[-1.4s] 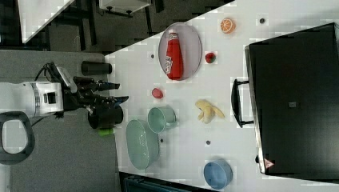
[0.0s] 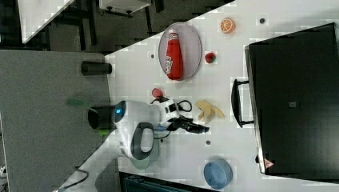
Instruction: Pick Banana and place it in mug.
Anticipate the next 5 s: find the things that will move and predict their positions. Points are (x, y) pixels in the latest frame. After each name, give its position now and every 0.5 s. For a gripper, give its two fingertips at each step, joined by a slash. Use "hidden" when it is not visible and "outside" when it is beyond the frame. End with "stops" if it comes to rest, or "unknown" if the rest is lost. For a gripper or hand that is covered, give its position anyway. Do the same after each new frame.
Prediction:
yellow plush peeled banana: (208, 111) (208, 112) (208, 113) (208, 115) (181, 121) (153, 127) (136, 130) (137, 130) (152, 140) (174, 154) (177, 156)
black robot gripper: (209, 128)/(203, 130) (210, 123)/(206, 124) (212, 118)/(208, 118) (213, 112)/(210, 111) (186, 118)/(183, 117) (157, 124)/(155, 123) (141, 128)/(138, 126) (142, 129)/(138, 126) (145, 129)/(138, 125) (150, 130)/(139, 122) (144, 131)/(131, 116)

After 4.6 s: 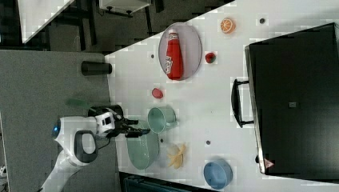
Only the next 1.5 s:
black robot gripper: (150, 130)/(139, 122) (144, 131)/(130, 116) (137, 132)/(121, 109) (124, 134)/(110, 108)

